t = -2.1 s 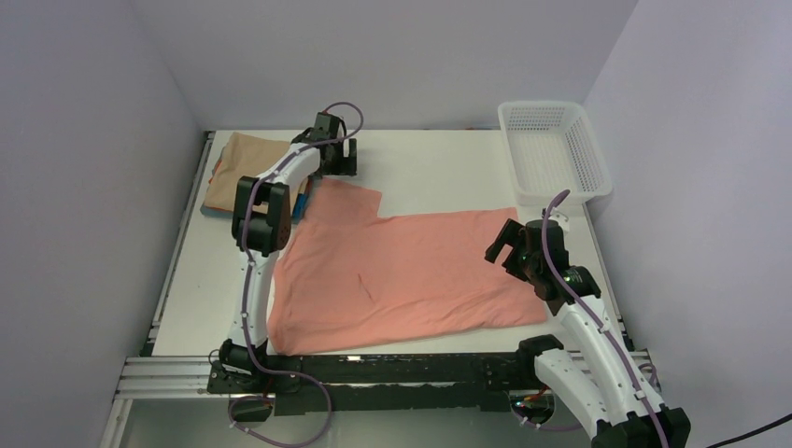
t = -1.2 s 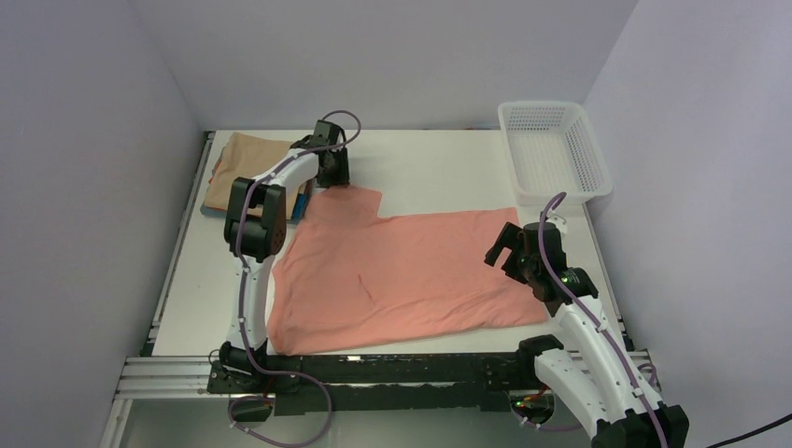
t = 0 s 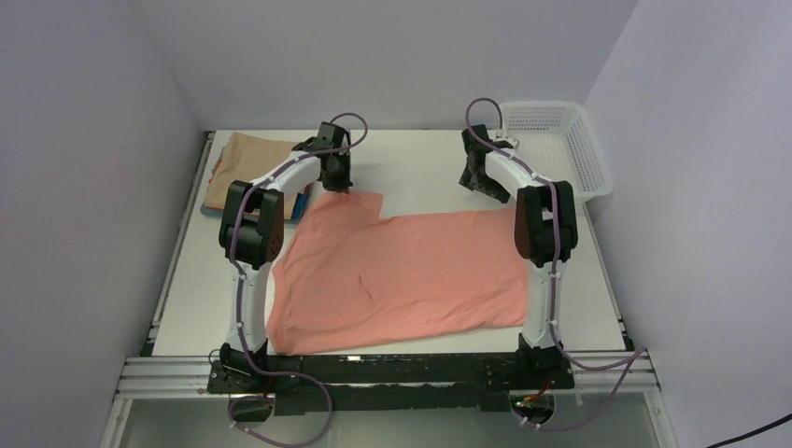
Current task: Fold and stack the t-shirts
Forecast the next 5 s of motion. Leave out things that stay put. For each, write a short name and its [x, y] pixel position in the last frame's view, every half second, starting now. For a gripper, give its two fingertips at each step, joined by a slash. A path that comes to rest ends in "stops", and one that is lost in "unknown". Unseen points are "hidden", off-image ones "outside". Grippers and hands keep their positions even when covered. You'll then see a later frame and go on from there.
salmon pink t-shirt: [391, 272] [391, 272] [391, 272] [391, 273] [392, 275] [396, 283] [400, 292] [402, 296] stops
robot's left gripper: [348, 191]/[348, 191] [350, 194]/[350, 194] [348, 194]/[349, 194] [348, 192]/[348, 192] [348, 199]/[348, 199] [350, 228]/[350, 228] [335, 253]/[335, 253] [322, 272]/[322, 272] [328, 296]/[328, 296] [313, 332]/[343, 330] [333, 297]/[364, 298]
robot's right gripper: [475, 190]/[503, 202] [483, 205]/[506, 214] [494, 214]/[501, 216] [496, 215]/[497, 215] [495, 213]/[495, 213] [499, 231]/[499, 231] [508, 239]/[509, 239] [515, 246]/[515, 246] [515, 251]/[515, 251] [507, 266]/[540, 279] [485, 251]/[520, 265]

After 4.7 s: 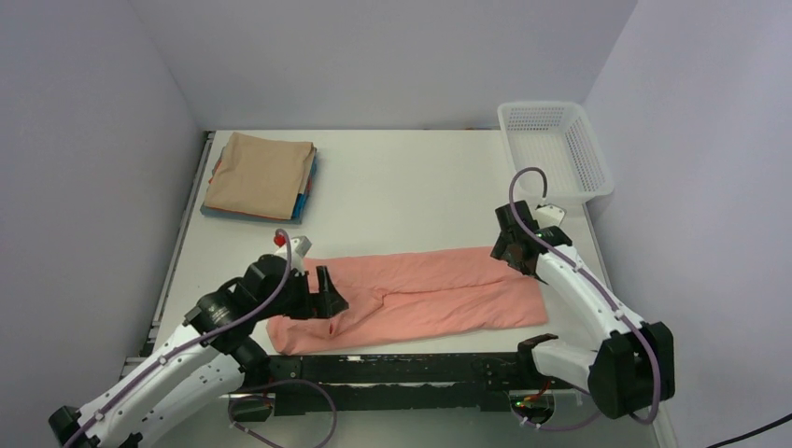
salmon pink t-shirt: [402, 298] [402, 298] [402, 298] [402, 299] [407, 287] [411, 272] [413, 260] [414, 249] stops
robot's left gripper: [317, 304]/[347, 304] [347, 306]/[376, 311] [366, 334]/[390, 351] [360, 308]/[390, 319] [331, 279]/[360, 269] [391, 178]/[415, 168] [423, 176]/[439, 159] [412, 163]/[426, 144] [401, 150]/[427, 144] [354, 320]/[385, 327] [369, 351]/[387, 354]
robot's right gripper: [507, 256]/[542, 273] [481, 252]/[515, 265] [481, 255]/[516, 267] [475, 254]/[510, 264] [447, 267]/[478, 275] [405, 303]/[435, 301] [379, 310]/[408, 307] [415, 289]/[445, 296] [432, 293]/[466, 302] [443, 316]/[478, 324] [447, 328]/[477, 336]

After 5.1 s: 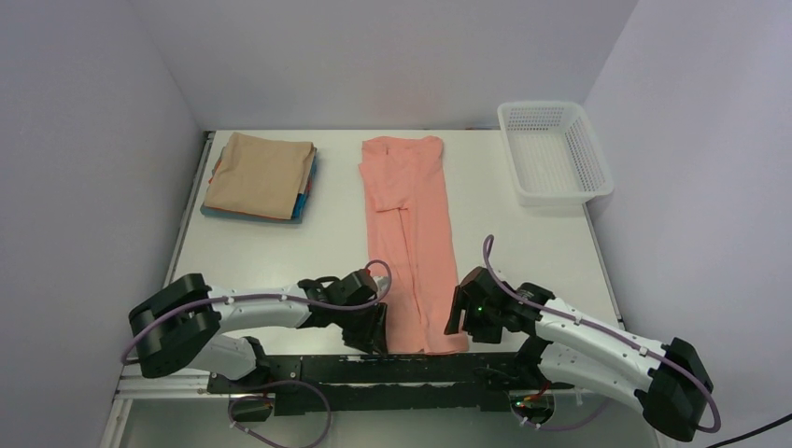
salmon pink t-shirt: [412, 245] [412, 245] [409, 249] [406, 242] [407, 226] [407, 212] stops
robot's left gripper: [373, 351]/[387, 352] [382, 348]/[382, 348] [376, 351]/[376, 351] [376, 343]/[376, 343] [381, 268]/[381, 268] [375, 224]/[375, 224] [369, 221]/[369, 221] [356, 217]/[386, 215] [345, 267]/[375, 265] [357, 271]/[377, 269] [372, 270]/[375, 270]
robot's right gripper: [446, 331]/[473, 338] [450, 344]/[456, 346] [446, 344]/[448, 345] [444, 341]/[446, 342] [437, 264]/[439, 264] [440, 226]/[442, 227] [437, 220]/[439, 221] [425, 203]/[454, 216] [438, 250]/[468, 263] [441, 262]/[462, 273] [441, 264]/[453, 271]

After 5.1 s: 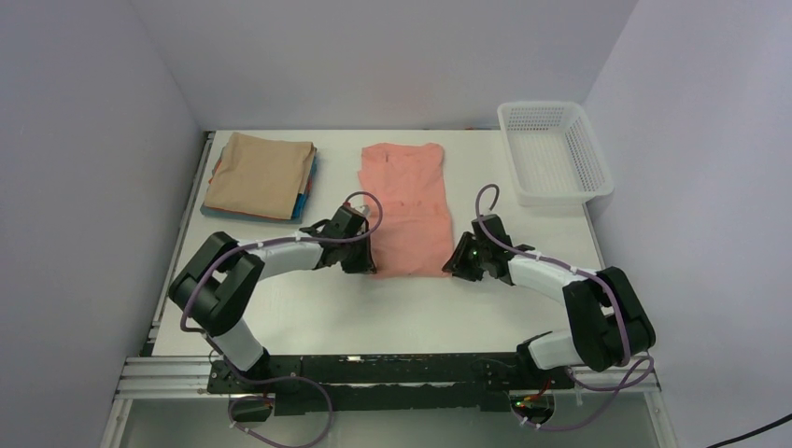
salmon pink t-shirt: [406, 212] [399, 242] [394, 259] [392, 253] [391, 244] [390, 242] [391, 239] [391, 239] [390, 243] [386, 259] [385, 271]
robot's left gripper: [375, 271]/[375, 271] [362, 303]/[362, 303] [358, 322]/[358, 322] [352, 281]/[352, 281] [346, 243]/[346, 243] [343, 229]/[343, 229] [328, 217]/[352, 208] [350, 210]/[377, 204] [352, 214]/[379, 206] [344, 240]/[370, 235] [325, 231]/[355, 227]
robot's right gripper: [443, 268]/[450, 272] [446, 299]/[446, 299] [447, 312]/[447, 312] [440, 259]/[440, 259] [437, 217]/[438, 218] [428, 208]/[429, 208] [416, 186]/[439, 198] [407, 196]/[431, 207] [398, 192]/[418, 205] [396, 223]/[419, 236] [416, 208]/[444, 221]

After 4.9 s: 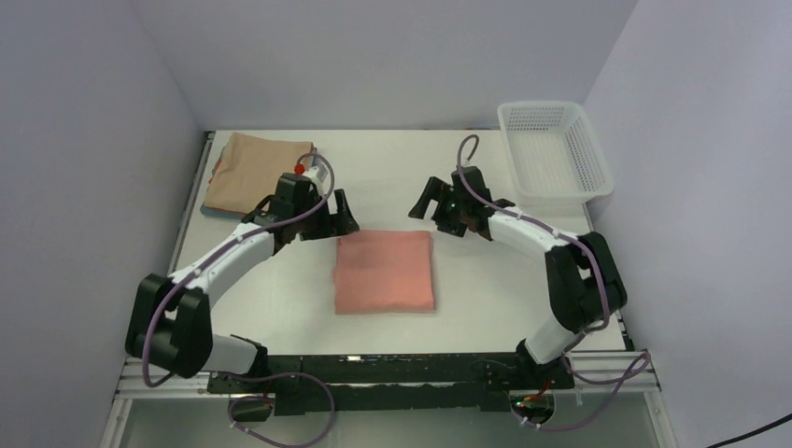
salmon pink t-shirt: [385, 271] [385, 271] [382, 266] [375, 253] [341, 219] [306, 184] [287, 165] [274, 167] [264, 168] stops
robot's left gripper: [328, 232]/[358, 228] [320, 270]/[350, 266] [360, 264]/[366, 263] [346, 235]/[347, 235] [303, 187]/[304, 188] [281, 149]/[281, 150] [269, 132]/[269, 132] [251, 142]/[251, 143] [232, 155]/[232, 155] [206, 156]/[240, 159] [193, 143]/[229, 131]
robot's right gripper: [409, 214]/[437, 227] [449, 227]/[481, 238] [462, 240]/[497, 249] [467, 241]/[503, 248] [472, 241]/[508, 246] [473, 240]/[510, 246] [475, 239]/[511, 246] [476, 239]/[513, 246] [481, 241]/[518, 249] [483, 240]/[520, 248] [486, 234]/[524, 244]

